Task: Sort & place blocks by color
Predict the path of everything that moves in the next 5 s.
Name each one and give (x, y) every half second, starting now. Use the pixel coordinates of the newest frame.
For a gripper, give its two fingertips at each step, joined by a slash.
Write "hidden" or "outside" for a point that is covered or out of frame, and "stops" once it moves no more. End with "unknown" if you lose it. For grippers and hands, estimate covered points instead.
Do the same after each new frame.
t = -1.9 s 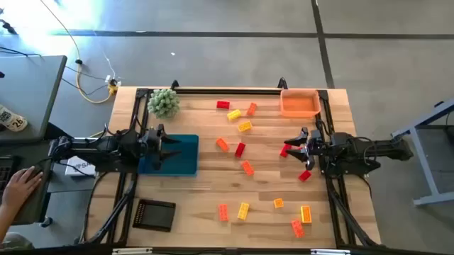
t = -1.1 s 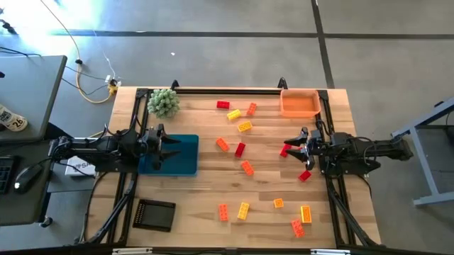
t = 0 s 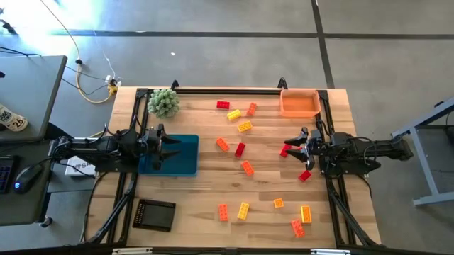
robot's left gripper: (181, 143)/(181, 152) (181, 143)/(181, 152) (181, 142)/(181, 151) (179, 131)/(179, 137) (170, 116)/(170, 120) (156, 104)/(156, 113) (177, 104)/(180, 115) (207, 113)/(209, 125) (222, 123)/(221, 135) (228, 140)/(225, 150) (228, 144)/(224, 153)

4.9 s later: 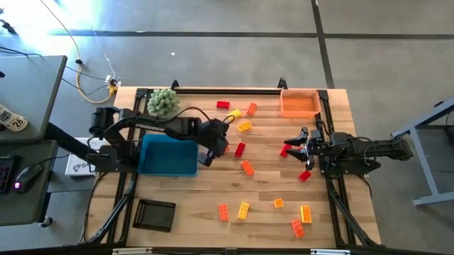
orange block: (222, 145) hidden hidden hidden hidden hidden (218, 138) (202, 137) (188, 144) (186, 146) (183, 148)
robot's left gripper: (228, 145)/(224, 154) (228, 141)/(223, 149) (227, 138)/(221, 146) (226, 140)/(221, 147) (224, 142)/(220, 149) (223, 144)/(221, 148) (224, 135)/(224, 140) (195, 137)/(196, 142) (184, 147)/(185, 152) (182, 149)/(184, 154) (181, 145)/(183, 152)
robot's right gripper: (285, 151)/(284, 143) (285, 151)/(284, 143) (285, 151)/(284, 143) (285, 151)/(284, 143) (285, 151)/(284, 143) (285, 151)/(284, 143) (285, 150)/(284, 142) (285, 143)/(284, 139) (287, 139)/(285, 136) (297, 133)/(293, 132) (284, 146)/(285, 146)

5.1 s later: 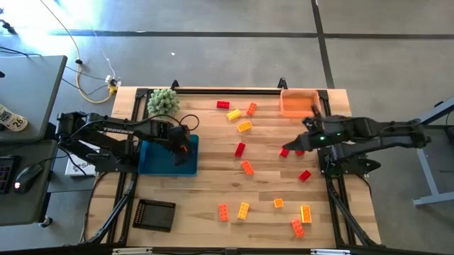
robot's left gripper: (181, 145)/(184, 152) (180, 144)/(184, 153) (180, 142)/(183, 152) (180, 142)/(183, 151) (179, 142)/(184, 151) (179, 142)/(184, 151) (179, 141)/(184, 150) (180, 143)/(184, 152) (189, 138)/(193, 148) (203, 133)/(206, 143) (203, 134)/(208, 142)
robot's right gripper: (281, 149)/(284, 149) (273, 172)/(279, 171) (274, 190)/(282, 190) (278, 198)/(286, 198) (277, 199)/(285, 197) (275, 203)/(283, 201) (275, 205)/(283, 203) (272, 202)/(277, 201) (258, 166)/(262, 166) (260, 129)/(264, 129) (280, 96)/(285, 96)

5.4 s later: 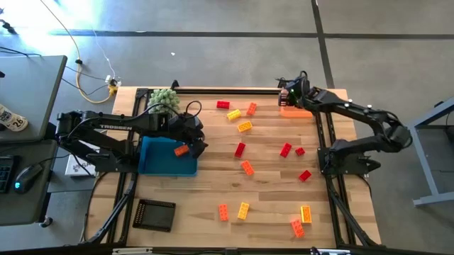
robot's left gripper: (203, 137)/(208, 146) (203, 137)/(208, 145) (204, 136)/(207, 145) (202, 130)/(207, 139) stops
robot's right gripper: (290, 98)/(295, 98) (289, 104)/(295, 104) (288, 103)/(297, 103) (277, 117)/(286, 117) (271, 129)/(280, 132) (276, 145)/(285, 148) (279, 150)/(288, 153) (283, 150)/(292, 154) (283, 150)/(291, 154) (280, 151)/(288, 154) (274, 154)/(279, 155)

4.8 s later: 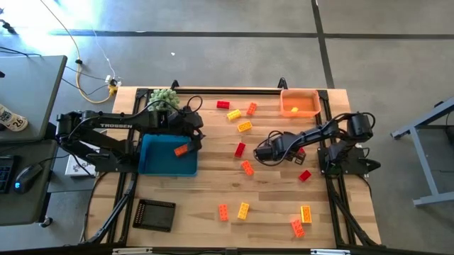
red block: hidden hidden (245, 145) (232, 145) (230, 139) (229, 128) (229, 127) (229, 126) (230, 122) stops
robot's left gripper: (202, 125)/(205, 136) (206, 133)/(209, 142) (216, 145)/(216, 154) (222, 145)/(223, 152) (226, 137)/(227, 143) (227, 137)/(227, 142) (228, 129)/(228, 135) (228, 119)/(228, 124) (228, 117)/(228, 122) (233, 118)/(233, 122) (236, 115)/(237, 120)
robot's right gripper: (280, 152)/(285, 154) (266, 153)/(270, 152) (244, 150)/(247, 148) (233, 151)/(234, 148) (230, 145)/(231, 142) (229, 136)/(229, 133) (228, 134)/(229, 131) (228, 134)/(229, 131) (228, 127)/(229, 125) stops

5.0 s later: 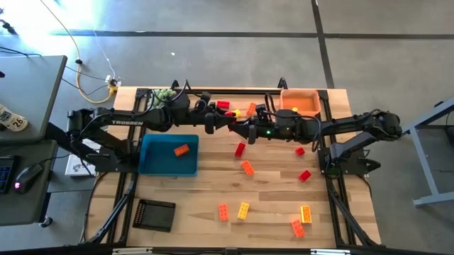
red block: (231, 121) (229, 124) (224, 134) (206, 154) (180, 182) (165, 200) (163, 209) (161, 212) stops
robot's left gripper: (236, 115)/(237, 120) (236, 119)/(237, 121) (230, 129)/(231, 132) (212, 151)/(213, 155) (181, 183)/(183, 187) (160, 206)/(162, 211) (156, 211)/(159, 219) (161, 210)/(165, 218) (176, 185)/(180, 192) (187, 130)/(191, 136) (186, 111)/(191, 116)
robot's right gripper: (229, 126)/(230, 124) (228, 128)/(230, 124) (229, 137)/(231, 133) (232, 142)/(234, 137) (233, 139)/(236, 133) (235, 134)/(239, 128) (237, 133)/(240, 127) (240, 129)/(242, 121) (243, 122)/(244, 113) (245, 124)/(245, 115) (242, 121)/(241, 113)

